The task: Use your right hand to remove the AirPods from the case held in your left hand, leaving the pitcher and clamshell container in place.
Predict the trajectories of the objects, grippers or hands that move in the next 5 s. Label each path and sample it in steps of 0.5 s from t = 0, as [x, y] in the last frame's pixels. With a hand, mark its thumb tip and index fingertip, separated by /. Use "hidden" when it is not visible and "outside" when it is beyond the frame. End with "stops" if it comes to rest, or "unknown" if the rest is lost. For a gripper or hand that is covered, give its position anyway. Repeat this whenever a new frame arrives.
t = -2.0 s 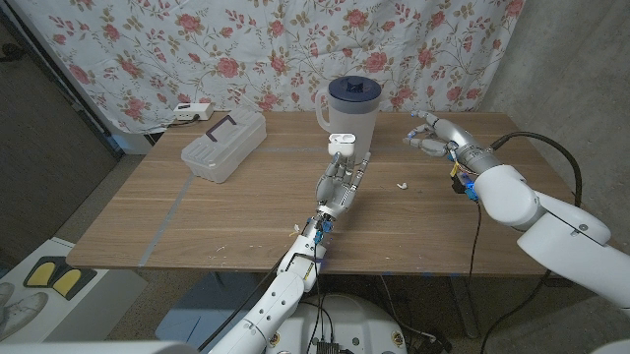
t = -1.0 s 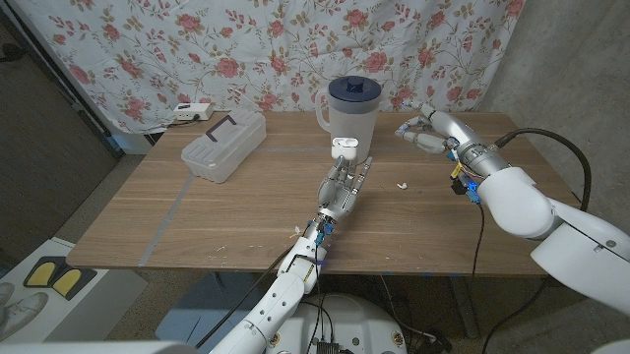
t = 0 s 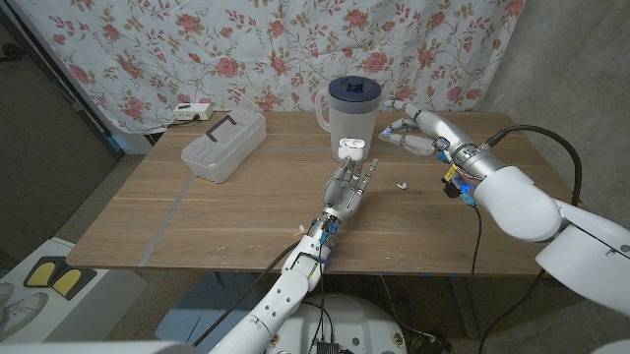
right robot hand: [380, 137]/[385, 133] [373, 137]/[378, 133] [367, 139]/[370, 134] [359, 140]/[362, 134] [352, 142]/[355, 135] [345, 144]/[348, 137] stops

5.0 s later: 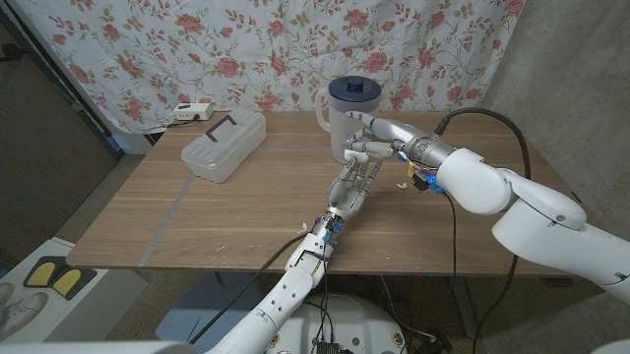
left robot hand: [353, 159]/[358, 158] [354, 159]/[359, 158] [356, 160]/[361, 159] [359, 160]/[364, 159] [362, 160]/[366, 159] stops
right robot hand: [345, 146]/[348, 142] [345, 148]/[349, 143] [348, 148]/[352, 143] [350, 149]/[353, 144] [352, 150]/[355, 145] [354, 150]/[356, 145] [355, 150]/[357, 145] [356, 150]/[358, 145] [357, 150]/[360, 145] [358, 147]/[362, 143] [359, 145]/[365, 141]

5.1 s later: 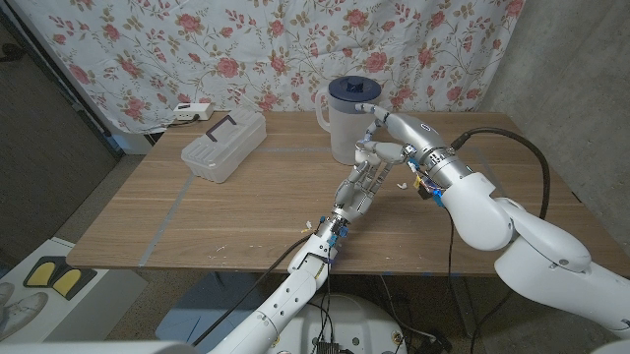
white AirPods case: [367, 153] [366, 153] [364, 153] [362, 152] [360, 152] [357, 152] stops
white AirPod earbud: [361, 148] [366, 140] [371, 132] [377, 125] [382, 129] [385, 139] [388, 150] [391, 157] [396, 161] [399, 168] [400, 173]
left robot hand: [366, 162]/[369, 159] [364, 163]/[367, 159] [362, 163]/[365, 159] [360, 162]/[363, 159] [357, 162]/[361, 159] [354, 162]/[358, 159] stops
right robot hand: [359, 145]/[365, 141] [365, 136]/[371, 133] [370, 127]/[377, 125] [377, 121]/[384, 119] [381, 125]/[387, 124] [384, 135]/[390, 133] [387, 146]/[393, 144] [391, 152]/[397, 151] [396, 157]/[402, 156] [399, 164]/[404, 162] [400, 169]/[405, 168]

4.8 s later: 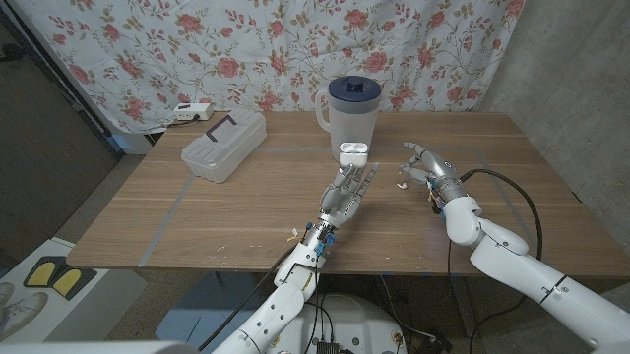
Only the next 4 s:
white AirPods case: [353, 154] [352, 154] [348, 154] [344, 154] [340, 154] [332, 153] [323, 152] stops
left robot hand: [351, 165]/[354, 161] [349, 165]/[353, 161] [345, 164]/[349, 161] [341, 164]/[345, 161] [337, 164]/[341, 161] [329, 163]/[333, 159] [320, 163]/[325, 159] stops
right robot hand: [400, 167]/[406, 165] [400, 172]/[405, 171] [398, 175]/[403, 174] [397, 176]/[403, 175] [396, 176]/[402, 176] [396, 175]/[404, 172] [396, 165]/[407, 162] [393, 152]/[405, 155] [391, 141]/[403, 143]

